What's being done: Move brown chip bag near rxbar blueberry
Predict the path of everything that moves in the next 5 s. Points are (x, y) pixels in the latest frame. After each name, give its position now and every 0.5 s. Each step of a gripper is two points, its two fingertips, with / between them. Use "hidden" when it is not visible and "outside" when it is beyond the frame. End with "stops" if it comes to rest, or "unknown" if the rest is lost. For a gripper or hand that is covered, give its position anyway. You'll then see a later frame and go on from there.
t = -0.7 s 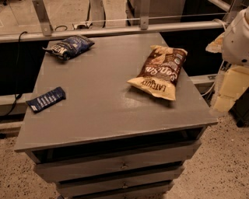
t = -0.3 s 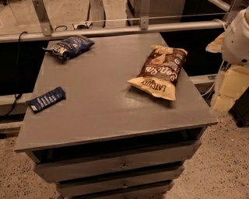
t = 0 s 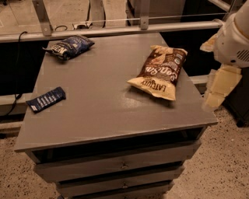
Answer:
brown chip bag: (160, 73) (160, 73) (160, 73) (160, 73) (160, 73) (159, 72) (157, 70) (161, 55) (145, 50) (120, 52) (105, 58)
robot gripper with yellow fingers: (207, 109)/(201, 48) (191, 97)/(195, 46) (176, 87)/(188, 47) (166, 82)/(181, 51) (158, 79)/(174, 54) (153, 77)/(167, 59) (154, 74)/(160, 65) (160, 58)/(163, 51) (145, 53)/(148, 46) (121, 55)/(124, 48) (107, 61)/(109, 53)

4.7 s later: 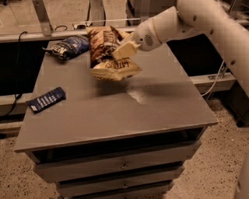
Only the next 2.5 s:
brown chip bag: (111, 54) (102, 61) (92, 67) (85, 71) (84, 72) (84, 74)
robot gripper with yellow fingers: (113, 57)/(116, 50) (103, 62)/(106, 55) (94, 67)/(97, 60) (89, 72)/(92, 61) (93, 74)/(96, 56) (96, 77)/(101, 50)

